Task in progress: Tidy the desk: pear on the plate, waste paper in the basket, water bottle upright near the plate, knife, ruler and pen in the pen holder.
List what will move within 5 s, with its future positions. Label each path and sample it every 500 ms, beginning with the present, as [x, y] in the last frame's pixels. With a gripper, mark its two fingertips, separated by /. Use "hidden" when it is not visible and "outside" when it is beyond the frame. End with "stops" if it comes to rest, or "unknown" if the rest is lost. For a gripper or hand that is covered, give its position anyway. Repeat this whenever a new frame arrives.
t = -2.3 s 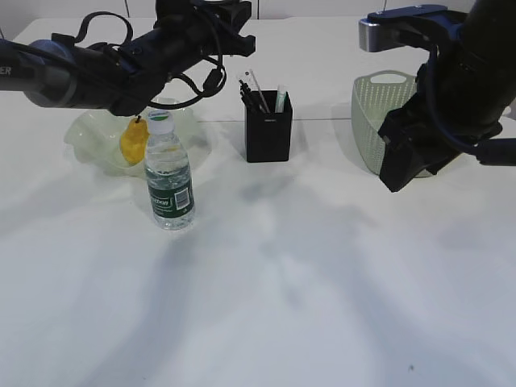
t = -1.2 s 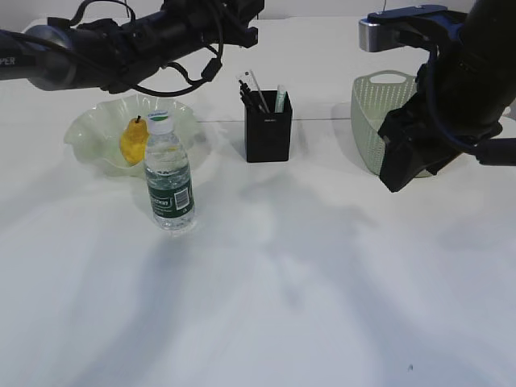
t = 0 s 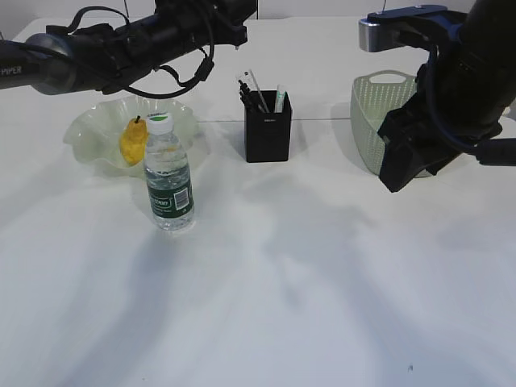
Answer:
black pen: [244, 10] [249, 15] [254, 21] [258, 28] [260, 36] [262, 39] [260, 21] [251, 0] [244, 0] [243, 0] [259, 13]
robot's left gripper: [249, 1]/[252, 2] [254, 14]/[256, 15] [263, 13]/[266, 14] [266, 20]/[269, 21] [267, 28]/[270, 29] [270, 37]/[272, 38] [273, 16]/[275, 17] outside outside outside [281, 7]/[283, 8]
robot's right gripper: [392, 183]/[425, 167] [392, 183]/[425, 167] [392, 183]/[425, 167] [392, 182]/[424, 167] [392, 182]/[424, 167] [392, 182]/[424, 167] [391, 182]/[424, 167] [394, 182]/[427, 166] [400, 160]/[434, 145] [385, 123]/[421, 113] [368, 36]/[406, 35]

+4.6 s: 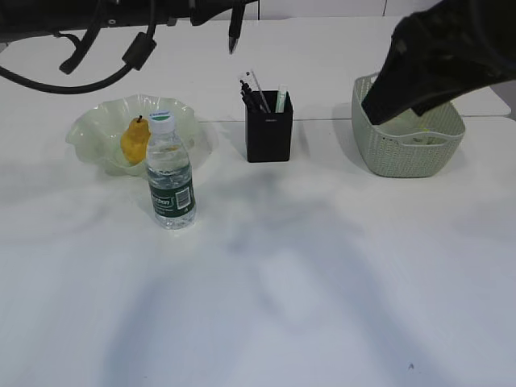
black pen: [243, 0] [264, 17] [299, 27] [305, 26] [306, 24] [305, 24] [305, 23] [306, 21] [308, 5] [296, 8] [280, 25]
robot's left gripper: outside [281, 17]/[283, 18] [324, 31]/[326, 32] [326, 26]/[328, 27] [328, 24]/[330, 24] [326, 25]/[329, 25] [325, 25]/[329, 25] [316, 25]/[332, 27] [263, 7]/[276, 7] outside outside
robot's right gripper: [373, 111]/[409, 104] [361, 17]/[401, 20] outside outside outside outside outside outside outside outside outside

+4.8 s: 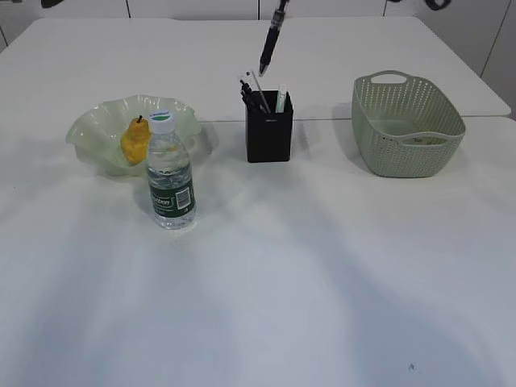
black pen: [278, 19] [283, 36] [282, 65] [282, 87] [277, 99] [268, 109] [260, 119] stops
robot's left gripper: outside [111, 22]/[123, 25] [101, 25]/[114, 29] [101, 25]/[114, 30] [101, 25]/[114, 30] [100, 25]/[114, 30] [98, 25]/[112, 29] [88, 17]/[105, 19] outside outside outside
robot's right gripper: outside [283, 8]/[290, 8] [279, 41]/[285, 41] [279, 61]/[285, 60] [270, 71]/[288, 69] [283, 63]/[303, 63] [336, 49]/[361, 49] [401, 122]/[430, 118] [484, 144]/outside outside outside

